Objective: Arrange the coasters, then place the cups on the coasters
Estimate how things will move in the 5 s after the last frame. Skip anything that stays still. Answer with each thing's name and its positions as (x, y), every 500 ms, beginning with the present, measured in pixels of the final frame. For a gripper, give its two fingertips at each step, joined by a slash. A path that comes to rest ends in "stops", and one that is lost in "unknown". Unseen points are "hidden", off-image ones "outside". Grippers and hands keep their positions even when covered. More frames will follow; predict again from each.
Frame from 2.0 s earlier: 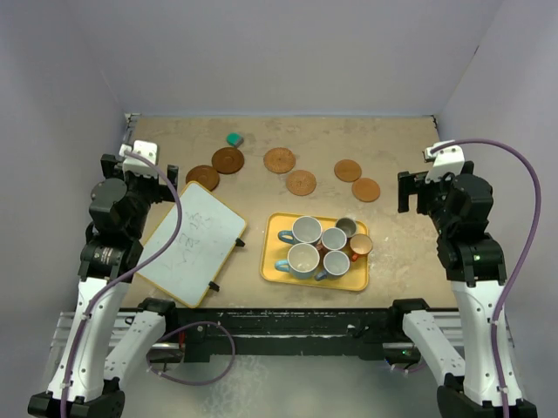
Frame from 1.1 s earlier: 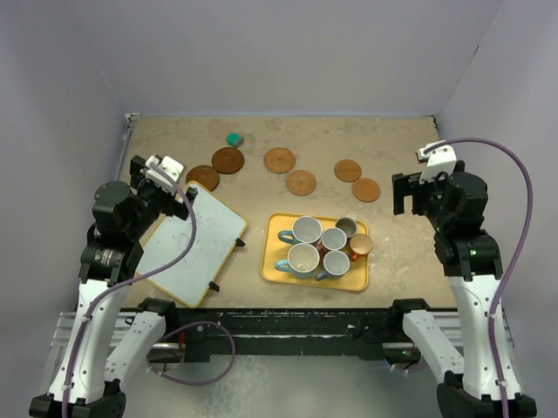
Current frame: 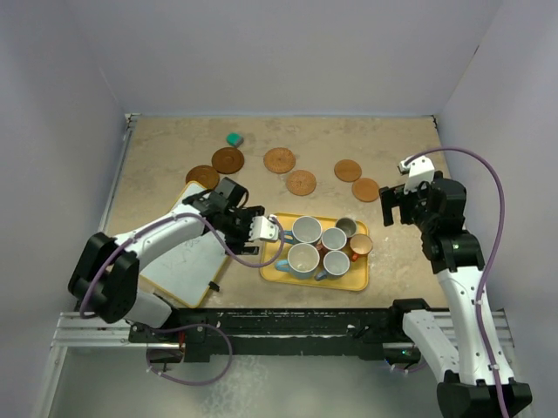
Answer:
yellow-framed whiteboard: (191, 244) (191, 244) (190, 244) (177, 243) (155, 241) (146, 240) stops
robot's left gripper: (253, 228)/(249, 253) (253, 239)/(248, 252) (244, 242)/(241, 249) (232, 244)/(230, 247) (207, 236)/(204, 240) (205, 230)/(197, 245) (219, 183)/(224, 204) (206, 164)/(220, 177) (203, 177)/(217, 187) (204, 173)/(216, 181) (218, 158)/(230, 167)

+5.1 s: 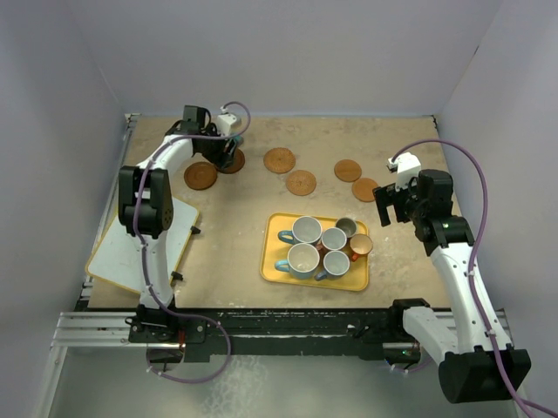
dark brown coaster: (201, 176) (201, 176) (201, 176) (201, 176) (201, 176) (200, 176) (200, 177) (200, 177) (206, 177) (218, 178) (219, 177)
dark brown coaster: (228, 160) (228, 160) (234, 163) (250, 170) (249, 175) stops
robot's left gripper: (223, 155)/(234, 165) (235, 162)/(245, 171) (242, 165)/(249, 172) (258, 173)/(263, 178) (254, 172)/(262, 181) (212, 161)/(224, 169) (207, 175)/(219, 182) (208, 177)/(219, 183) (215, 177)/(223, 182) (227, 178)/(235, 184) (231, 172)/(241, 180)

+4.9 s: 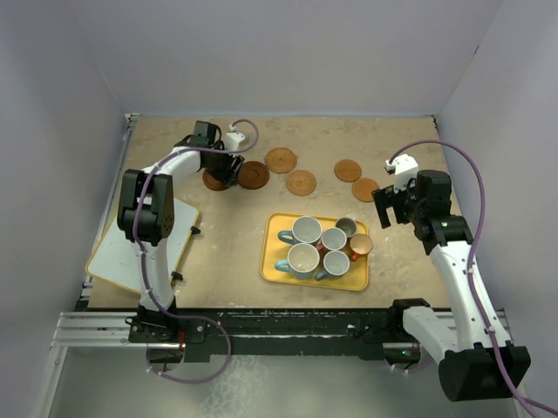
woven tan coaster: (281, 160) (281, 160) hidden (281, 160) (281, 160) (281, 160) (281, 160) (281, 160) (281, 160) (286, 167) (289, 172)
woven tan coaster: (301, 183) (301, 183) (301, 183) (313, 178) (328, 177) stops
robot's left gripper: (228, 175)/(238, 183) (265, 155)/(274, 167) (296, 182)/(302, 192) (312, 178)/(317, 187) (326, 177)/(334, 188) (318, 163)/(328, 179) (285, 141)/(298, 153) (271, 142)/(283, 153) (272, 150)/(284, 162) (278, 156)/(289, 168) (280, 161)/(290, 173)

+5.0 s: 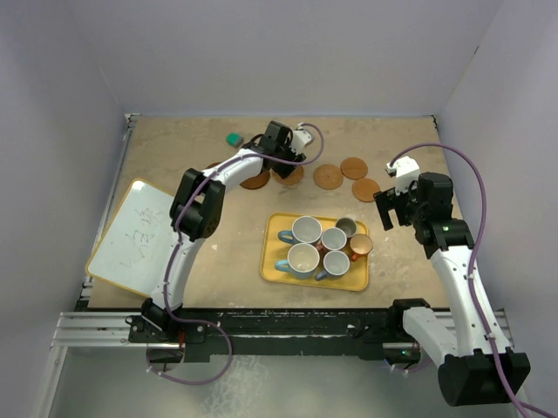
woven tan coaster: (328, 177) (328, 177) (328, 177) (328, 177) (328, 177) (327, 177) (324, 176) (320, 177) stops
robot's left gripper: (280, 161)/(291, 173) (278, 163)/(288, 175) (281, 153)/(293, 166) (262, 150)/(278, 166) (225, 142)/(249, 163) (218, 149)/(243, 170) (214, 149)/(239, 169) (213, 148)/(238, 168) (212, 147)/(238, 168) (212, 146)/(237, 167) (209, 145)/(235, 165)
robot's right gripper: (384, 212)/(415, 199) (384, 212)/(415, 199) (381, 213)/(412, 199) (358, 187)/(385, 171) (331, 173)/(354, 157) (326, 177)/(346, 160) (322, 177)/(341, 160) (319, 179)/(337, 161) (313, 181)/(331, 162) (313, 180)/(331, 161) (319, 161)/(339, 142)

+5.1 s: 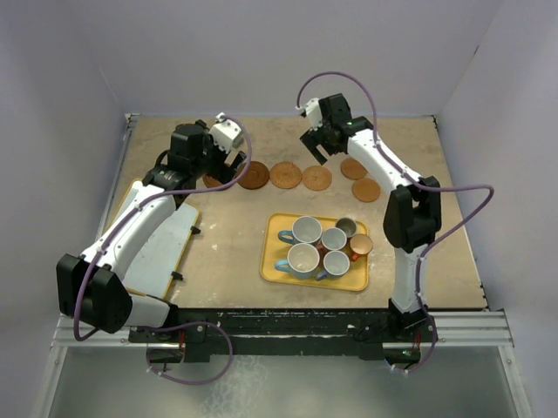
small orange-brown coaster: (354, 168) (354, 168) (353, 169) (350, 171) (347, 173) (345, 177) stops
robot's right gripper: (323, 156)/(344, 137) (353, 161)/(376, 146) (352, 170)/(374, 156) (348, 173)/(369, 159) (344, 178)/(364, 162) (345, 182)/(365, 167) (346, 184)/(366, 169) (352, 176)/(373, 161) (370, 187)/(393, 174) (370, 187)/(391, 174) (373, 179)/(395, 165)

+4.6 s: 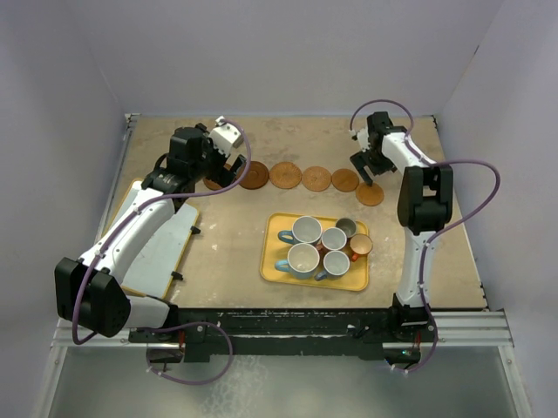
small orange-brown coaster: (370, 194) (371, 189) (372, 184) stops
robot's left gripper: (209, 148)/(235, 169) (209, 148)/(235, 169) (209, 148)/(235, 169) (209, 149)/(235, 170) (223, 154)/(245, 176) (257, 176)/(270, 199) (293, 195)/(302, 211) (298, 211)/(306, 225) (299, 220)/(304, 228) (302, 223)/(303, 226) (299, 221)/(300, 223)
robot's right gripper: (371, 184)/(392, 171) (374, 177)/(395, 164) (374, 171)/(395, 158) (373, 169)/(395, 156) (376, 150)/(400, 137) (375, 168)/(402, 155) (372, 200)/(399, 189) stops

